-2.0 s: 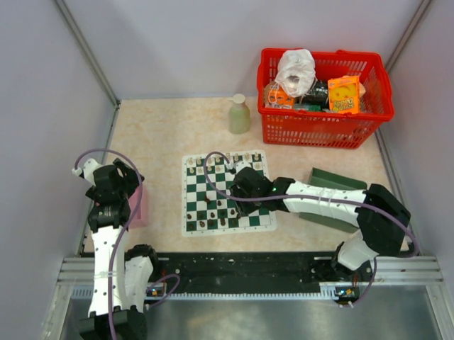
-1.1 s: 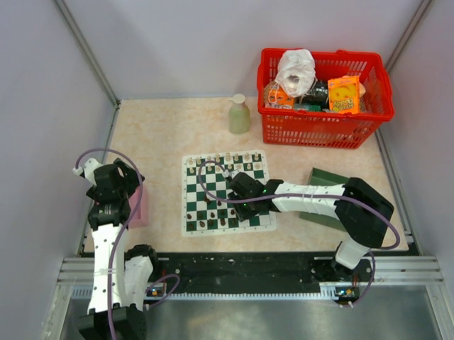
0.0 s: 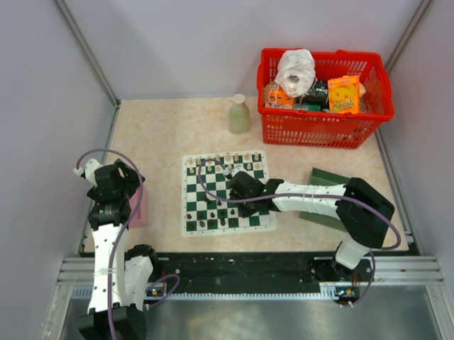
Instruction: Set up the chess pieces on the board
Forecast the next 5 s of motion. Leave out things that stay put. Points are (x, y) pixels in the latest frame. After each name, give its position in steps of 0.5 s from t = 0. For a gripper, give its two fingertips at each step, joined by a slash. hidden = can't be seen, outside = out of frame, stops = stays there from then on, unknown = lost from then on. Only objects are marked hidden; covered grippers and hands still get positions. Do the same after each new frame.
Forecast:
robot's right gripper: (240, 212)/(242, 211) (243, 209)/(245, 208) (239, 208)/(243, 206) (229, 204)/(234, 201) (221, 200)/(227, 197) (204, 196)/(213, 191) (200, 198)/(208, 193) (201, 196)/(205, 194) (202, 197)/(206, 194) (203, 196)/(205, 195) (203, 184)/(205, 183)

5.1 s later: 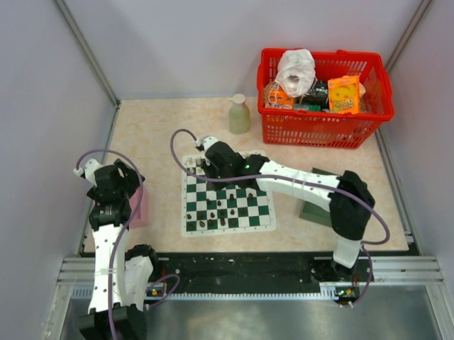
robot's right gripper: (209, 184)/(212, 182) (239, 211)/(241, 209) (242, 216)/(245, 215) (241, 218)/(243, 216) (241, 219)/(244, 217) (240, 219)/(247, 214) (235, 194)/(244, 189) (241, 195)/(250, 190) (245, 194)/(252, 191) (248, 194)/(251, 193) (251, 193)/(253, 192)

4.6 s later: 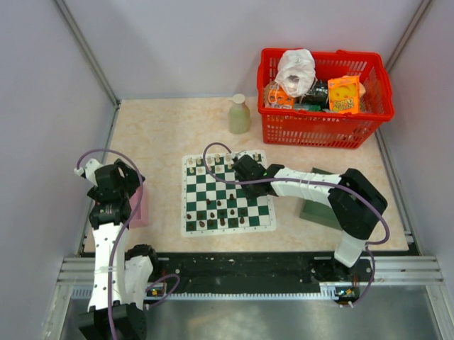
robot's right gripper: (249, 194)/(251, 193) (253, 193)/(255, 192) (254, 212)/(256, 212) (253, 215)/(255, 214) (252, 217)/(254, 216) (253, 217)/(254, 216) (251, 218)/(256, 216) (240, 208)/(249, 203) (214, 200)/(221, 195) stops

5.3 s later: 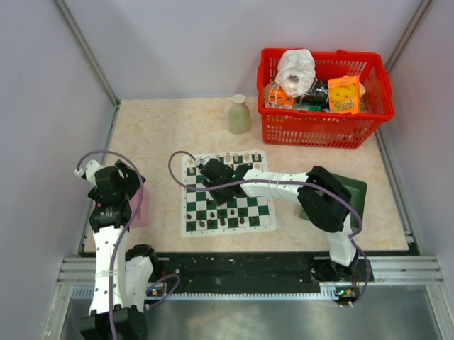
dark chess pawn: (219, 203) (219, 203) (219, 203) hidden hidden hidden hidden hidden hidden (252, 210) (252, 210)
robot's right gripper: (216, 201)/(220, 198) (217, 201)/(220, 198) (217, 202)/(221, 199) (218, 200)/(220, 199) (243, 191)/(245, 190) (252, 204)/(254, 203) (250, 207)/(252, 206) (251, 208)/(253, 207) (251, 209)/(255, 207) (241, 196)/(247, 193) (212, 195)/(220, 190)

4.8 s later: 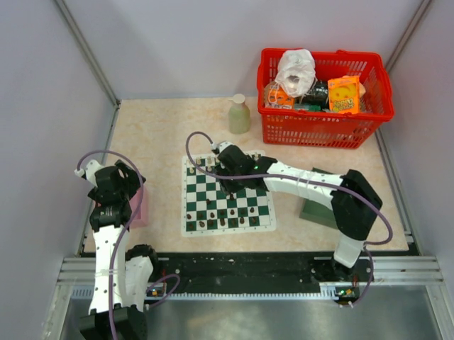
dark chess pawn: (209, 202) (209, 202) hidden hidden hidden hidden hidden hidden hidden (263, 210) (263, 210)
robot's right gripper: (222, 190)/(230, 186) (204, 201)/(212, 195) (205, 202)/(209, 199) (209, 198)/(211, 197) (252, 192)/(254, 191) (259, 203)/(262, 202) (261, 206)/(263, 206) (261, 207)/(264, 206) (260, 208)/(265, 206) (244, 191)/(253, 187) (230, 195)/(242, 189)

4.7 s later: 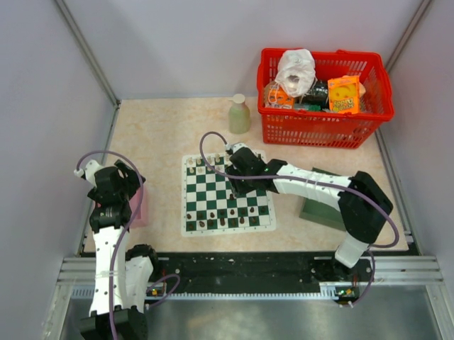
robot's right gripper: (233, 190)/(243, 186) (227, 192)/(240, 185) (225, 193)/(239, 186) (225, 195)/(236, 189) (227, 196)/(234, 192) (227, 196)/(234, 192) (228, 196)/(233, 193) (230, 196)/(232, 194) (248, 187)/(250, 186) (265, 211)/(268, 210) (263, 216)/(266, 216)

